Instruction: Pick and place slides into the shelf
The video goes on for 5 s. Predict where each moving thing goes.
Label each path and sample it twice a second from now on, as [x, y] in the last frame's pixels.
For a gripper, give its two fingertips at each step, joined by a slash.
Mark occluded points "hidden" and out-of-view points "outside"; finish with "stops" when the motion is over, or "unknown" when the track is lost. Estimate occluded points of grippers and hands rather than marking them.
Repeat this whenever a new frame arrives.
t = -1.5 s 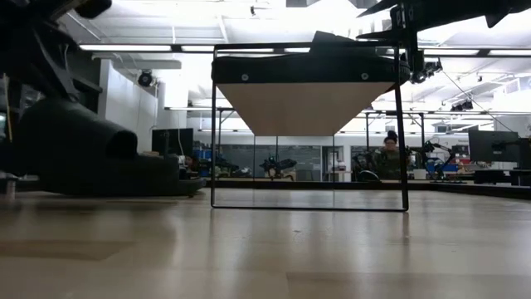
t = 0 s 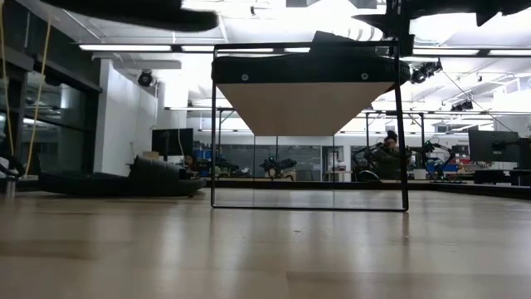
black slide sandal: [126, 10] [159, 7] [192, 3] [206, 2] [209, 1] [223, 0] [238, 1] [253, 2] [273, 4] [305, 11] [322, 31]
robot's right gripper: outside/[350, 17] outside/[329, 16] outside/[296, 7] outside/[284, 6] outside/[281, 1] outside outside outside outside outside/[354, 1] [374, 13]/[374, 14]

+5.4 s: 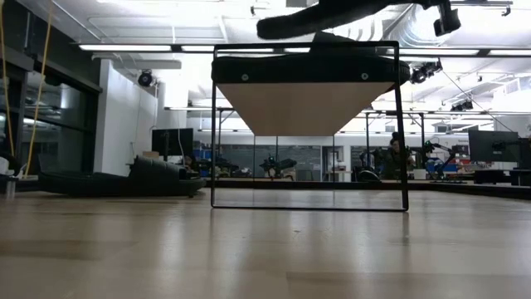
black slide sandal: [332, 13] [338, 16] [328, 36] [318, 51] [311, 46] [314, 61] [317, 64] [321, 67] [325, 70] stops
robot's right gripper: outside/[386, 0] [401, 5]/[401, 6] [384, 39]/[385, 39] [373, 49]/[373, 49] [367, 52]/[367, 53] [370, 66]/[370, 66] [372, 72]/[373, 72] [376, 83]/[376, 84] [382, 84]/[383, 85] [380, 83]/[383, 92] [377, 75]/[382, 91]

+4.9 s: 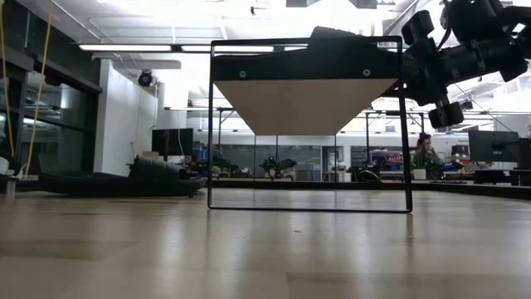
robot's left gripper: outside outside outside outside outside [134, 9]/outside [122, 42]/[142, 24] [123, 95]/[149, 77] [102, 143]/[132, 128] [130, 154]/[155, 140] [134, 164]/[159, 151]
robot's right gripper: [378, 79]/[382, 93] [379, 71]/[386, 94] [377, 77]/[385, 99] [378, 86]/[387, 107] [375, 94]/[383, 113] [371, 40]/[369, 60] [379, 12]/[372, 33] stops

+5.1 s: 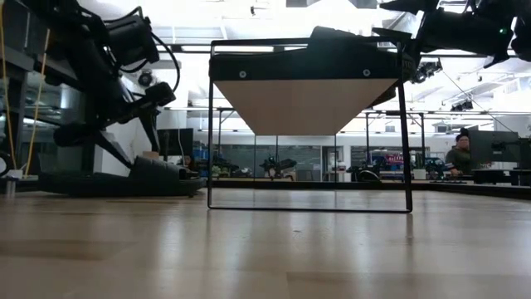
black slide sandal: [121, 180] [121, 180] [132, 179] [143, 177] [152, 141] [159, 83] [167, 24] hidden hidden hidden hidden
robot's left gripper: [132, 167]/[157, 155] [143, 166]/[167, 153] [164, 176]/[186, 162] [177, 169]/[180, 167] [173, 156]/[175, 156] [168, 102]/[168, 101] [182, 8]/[182, 7] outside outside outside outside
robot's right gripper: [379, 9]/[372, 29] [379, 9]/[372, 29] [379, 8]/[372, 29] [379, 8]/[372, 29] [379, 8]/[372, 29] outside/[371, 21] outside outside outside outside outside

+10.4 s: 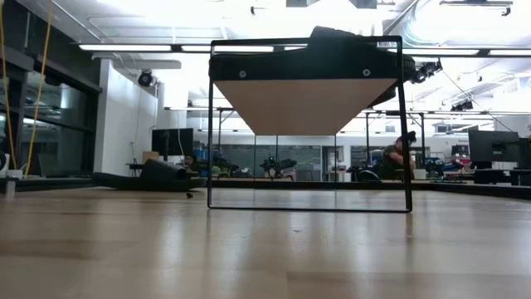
black slide sandal: hidden hidden hidden hidden hidden hidden hidden [295, 0] [293, 15] [292, 40] [289, 67]
robot's left gripper: outside outside outside outside outside outside outside outside [262, 17]/[263, 9] [260, 51]/[261, 44] [269, 71]/[271, 67]

